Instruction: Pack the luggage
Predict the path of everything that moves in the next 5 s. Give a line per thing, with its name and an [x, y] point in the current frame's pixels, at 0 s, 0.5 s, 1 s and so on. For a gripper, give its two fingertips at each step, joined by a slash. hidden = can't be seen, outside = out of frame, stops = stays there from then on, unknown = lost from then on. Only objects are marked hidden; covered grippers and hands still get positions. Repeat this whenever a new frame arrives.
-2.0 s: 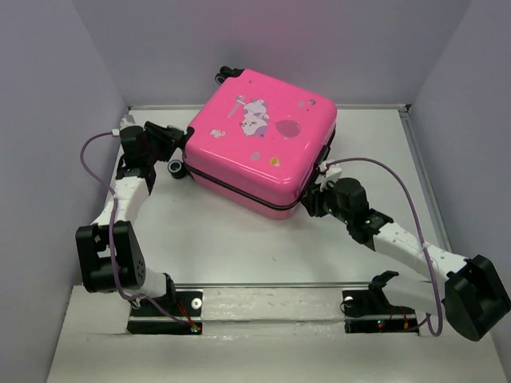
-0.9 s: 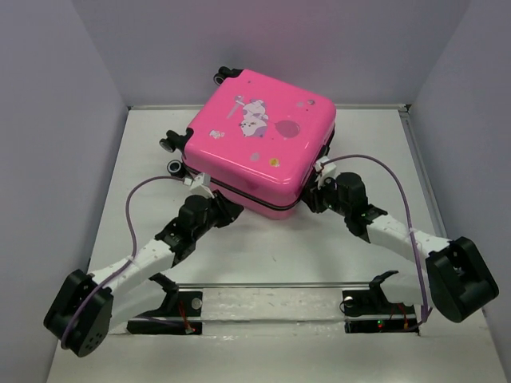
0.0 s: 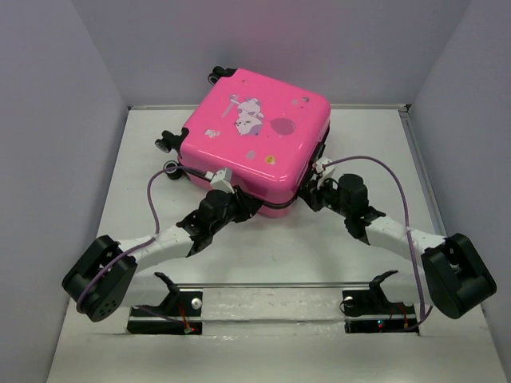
pink hard-shell suitcase: [253, 140] [253, 139] [259, 133] [259, 133] [258, 132] [254, 130] [257, 129] [269, 126] [282, 128] [285, 133] [287, 135]
robot's left gripper: [255, 204]/[259, 203] [261, 200]/[265, 199] [273, 188]/[281, 187] [174, 161]/[189, 150] [172, 163]/[182, 146] [172, 151]/[181, 133] [175, 147]/[182, 133] [179, 145]/[187, 132] [225, 157]/[225, 156] [217, 169]/[218, 168] [216, 170]/[217, 169]
robot's right gripper: [296, 192]/[298, 191] [294, 206]/[294, 206] [271, 220]/[271, 220] [288, 207]/[304, 204] [299, 190]/[314, 189] [299, 186]/[304, 185] [303, 186]/[303, 186] [274, 195]/[275, 195] [239, 199]/[239, 199] [330, 174]/[336, 175] [345, 177]/[351, 178]

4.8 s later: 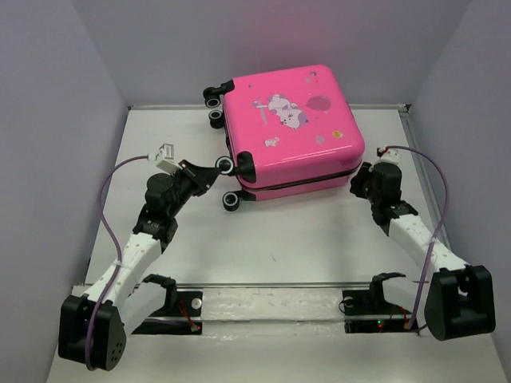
pink hard-shell suitcase: [287, 135] [287, 135] [280, 134] [275, 134] [275, 133] [282, 133] [295, 134] [293, 133] [290, 132] [284, 130] [282, 131]
robot's left gripper: [216, 170]/[217, 169] [216, 170]/[217, 169] [206, 166]/[208, 165] [196, 162]/[197, 161] [198, 163]/[199, 162] [206, 162]/[207, 161] [231, 172]/[232, 171] [235, 181]/[237, 180] [248, 190]/[250, 190] [291, 230]/[292, 230] [276, 202]/[284, 203]
robot's right gripper: [350, 179]/[357, 180] [344, 175]/[350, 176] [341, 178]/[349, 179] [331, 178]/[339, 178] [328, 176]/[332, 176] [303, 183]/[303, 183] [233, 207]/[233, 206] [247, 217]/[262, 210] [350, 176]/[370, 188] [337, 145]/[353, 154] [327, 157]/[334, 157]

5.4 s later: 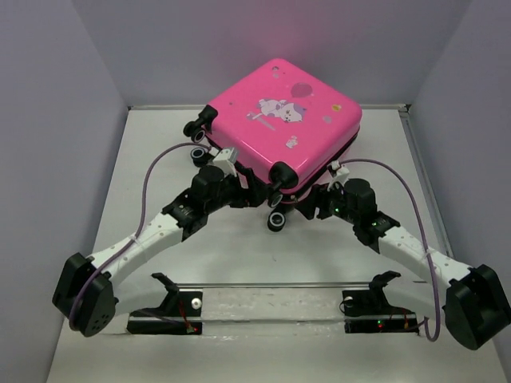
pink hard-shell suitcase: [280, 132] [282, 132] [287, 132] [287, 132] [287, 132] [287, 132] [287, 132] [287, 132] [287, 132] [290, 131] [297, 131]
robot's left gripper: [249, 192]/[270, 193] [269, 198]/[282, 200] [282, 186]/[282, 186] [263, 187]/[285, 194] [275, 188]/[299, 201] [281, 191]/[295, 199] [283, 190]/[298, 198] [284, 191]/[299, 198] [285, 191]/[300, 198] [301, 191]/[315, 196] [325, 183]/[350, 189]
robot's right gripper: [294, 204]/[307, 200] [290, 206]/[302, 201] [293, 203]/[303, 199] [301, 196]/[313, 193] [304, 202]/[315, 199] [302, 204]/[313, 201] [298, 202]/[309, 199] [298, 200]/[305, 198] [301, 198]/[304, 197] [306, 205]/[307, 205] [314, 192]/[315, 192]

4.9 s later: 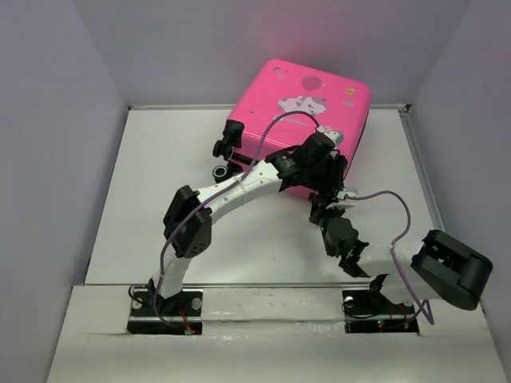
pink hard-shell suitcase: [297, 131] [297, 131] [297, 131] [297, 131] [299, 133] [306, 140] [311, 146] [316, 152] stops
robot's left gripper: [330, 187]/[345, 191] [253, 130]/[280, 133] [207, 162]/[234, 164] [211, 154]/[232, 157] [228, 165]/[244, 166] [244, 185]/[258, 184] [250, 195]/[263, 193] [268, 207]/[281, 206] [285, 212]/[297, 212] stops
robot's right gripper: [312, 195]/[312, 195] [305, 198]/[306, 198] [304, 199]/[304, 199] [303, 199]/[304, 199] [296, 194]/[296, 194] [257, 190]/[258, 190] [249, 210]/[249, 210] [287, 204]/[300, 202] [310, 203]/[322, 203] [310, 209]/[322, 209] [311, 203]/[318, 202]

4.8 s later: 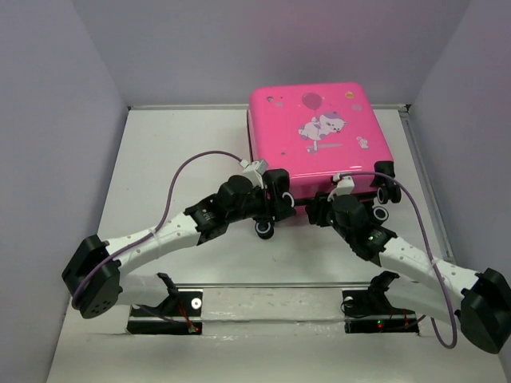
robot's left gripper: [282, 212]/[295, 212] [282, 211]/[295, 211] [262, 200]/[276, 200] [273, 209]/[288, 210] [282, 208]/[295, 208] [298, 195]/[308, 194] [286, 213]/[296, 212] [278, 205]/[291, 207] [267, 196]/[280, 196] [249, 216]/[254, 216] [261, 207]/[272, 208]
robot's right gripper: [307, 205]/[319, 204] [314, 202]/[315, 202] [323, 200]/[324, 200] [278, 208]/[278, 208] [276, 207]/[276, 207] [265, 198]/[265, 198] [277, 218]/[293, 210] [269, 219]/[291, 208] [266, 201]/[283, 195] stops

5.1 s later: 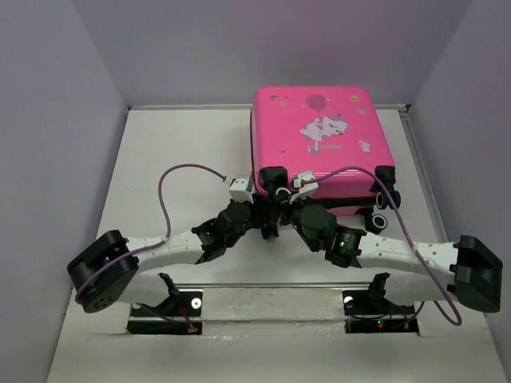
robot's left gripper: [260, 206]/[271, 207] [261, 208]/[273, 210] [260, 205]/[273, 207] [265, 202]/[277, 204] [271, 207]/[280, 209] [266, 211]/[274, 213] [262, 213]/[270, 214] [253, 210]/[266, 213] [250, 211]/[263, 213] [256, 210]/[260, 211] [248, 206]/[251, 207]
robot's right gripper: [264, 198]/[282, 191] [265, 197]/[283, 191] [266, 196]/[284, 191] [269, 195]/[287, 190] [269, 204]/[282, 203] [261, 209]/[273, 209] [253, 206]/[269, 201] [255, 207]/[271, 201] [255, 208]/[271, 201] [253, 208]/[269, 202] [261, 211]/[276, 205]

